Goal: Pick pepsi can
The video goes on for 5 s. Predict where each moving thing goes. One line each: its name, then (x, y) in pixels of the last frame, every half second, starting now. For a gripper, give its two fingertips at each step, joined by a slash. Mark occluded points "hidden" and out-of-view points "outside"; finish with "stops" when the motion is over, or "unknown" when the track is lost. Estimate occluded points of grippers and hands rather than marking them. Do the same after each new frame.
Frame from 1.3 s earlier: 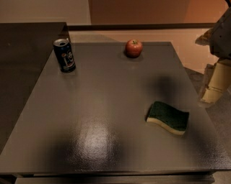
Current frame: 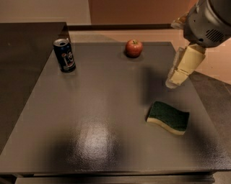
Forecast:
robot gripper: (170, 86)/(173, 25) (151, 76)/(156, 23) (131, 67)/(140, 21) (113, 61)/(125, 21) (101, 62)/(112, 26) (88, 63)/(100, 31) (79, 65)/(90, 36) (70, 67)/(81, 39) (64, 66)/(75, 40) (60, 63)/(70, 41) (59, 58)/(67, 43)

